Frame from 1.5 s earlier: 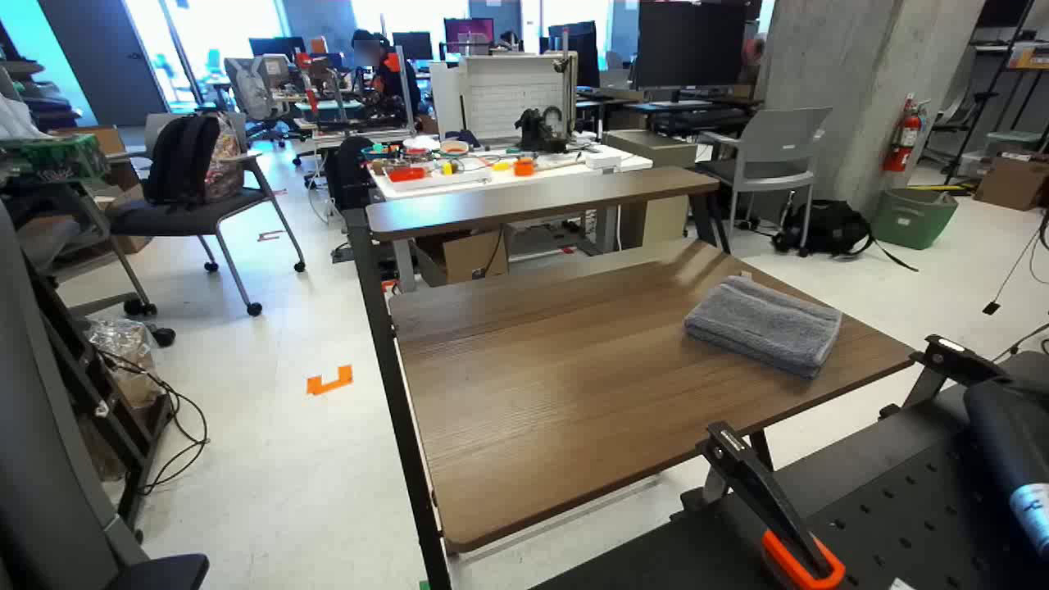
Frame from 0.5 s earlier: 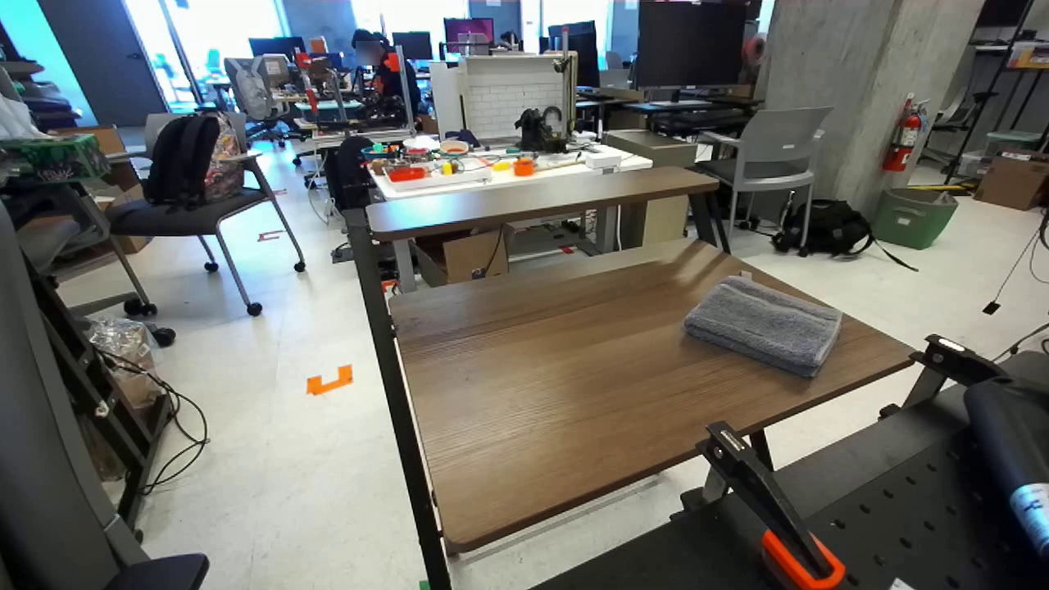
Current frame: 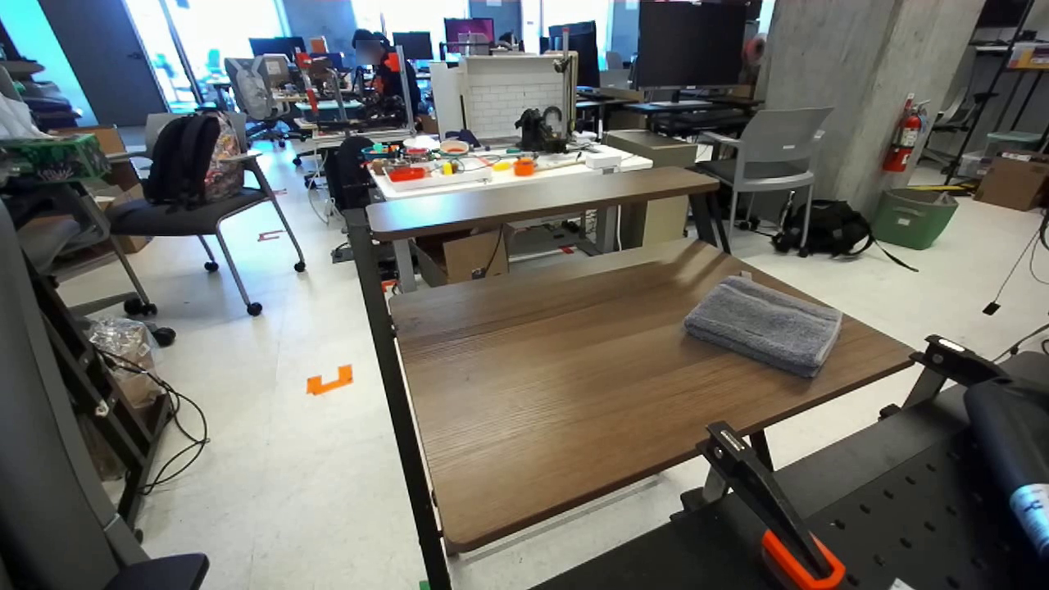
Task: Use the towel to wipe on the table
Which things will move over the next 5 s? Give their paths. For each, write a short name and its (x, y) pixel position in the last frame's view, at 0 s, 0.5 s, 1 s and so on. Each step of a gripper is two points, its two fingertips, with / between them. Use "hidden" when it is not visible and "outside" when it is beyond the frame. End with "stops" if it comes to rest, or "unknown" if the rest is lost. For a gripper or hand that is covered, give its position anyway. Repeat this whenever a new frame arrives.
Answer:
folded gray towel: (762, 325) (762, 325) (762, 325) (762, 325) (762, 325) (762, 325) (762, 325) (762, 325) (762, 325) (762, 325) (741, 328)
gripper: outside (1025, 94)/(959, 103) (1017, 132)/(951, 144) (1012, 133)/(947, 144) (1012, 133)/(947, 144) (994, 142)/(930, 153) (899, 183)/(838, 191) (835, 247)/(780, 257) (815, 275)/(762, 284) (789, 297)/(739, 306) (761, 315)/(713, 326)

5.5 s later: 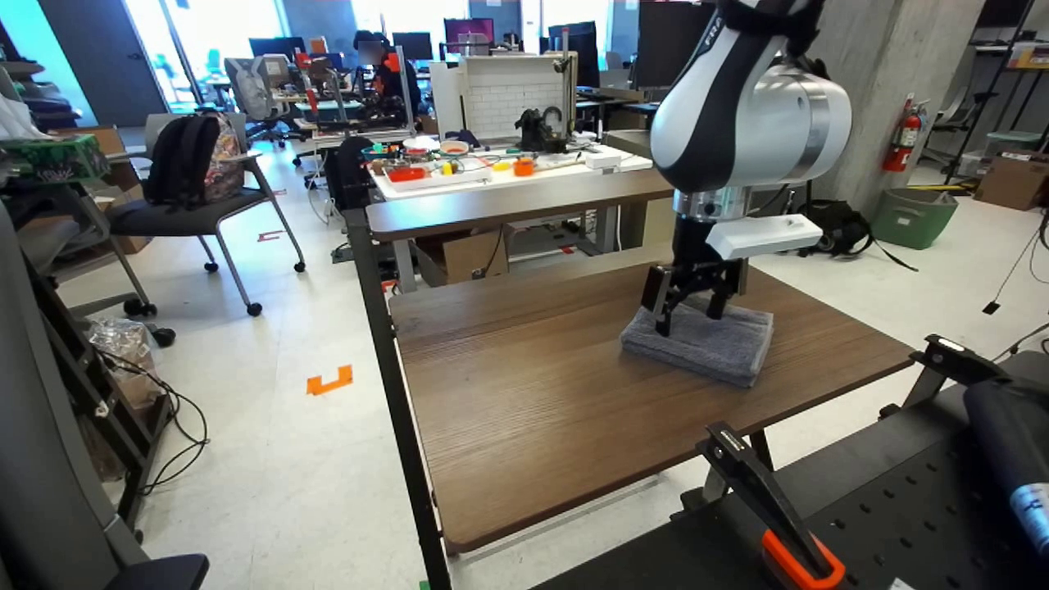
folded gray towel: (698, 338) (655, 348) (641, 349) (641, 349) (641, 349) (649, 340) (662, 325) (670, 318) (670, 318) (659, 322) (646, 326)
gripper: (711, 323)/(664, 336) (669, 332)/(619, 346) (653, 314)/(598, 328) (663, 293)/(606, 305) (667, 310)/(610, 323) (666, 326)/(612, 339) (685, 306)/(633, 316) (726, 288)/(673, 292) (735, 270)/(683, 271) (740, 297)/(687, 302) (712, 321)/(662, 335)

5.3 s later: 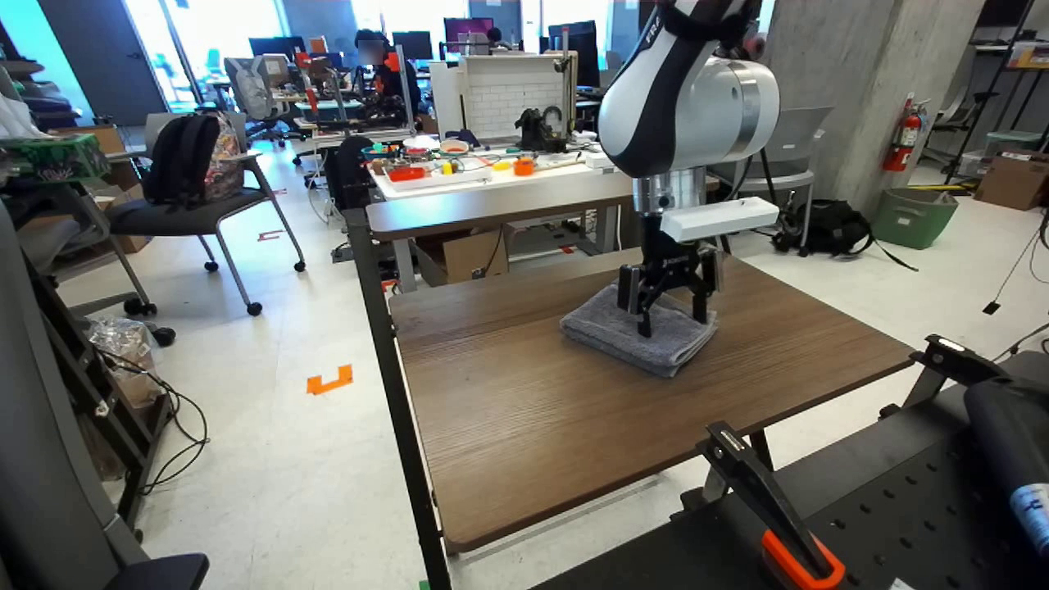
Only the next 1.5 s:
folded gray towel: (639, 328) (604, 331) (568, 335) (539, 338)
gripper: (698, 322)/(648, 337) (663, 325)/(612, 342) (620, 339)/(568, 358) (600, 340)/(545, 359)

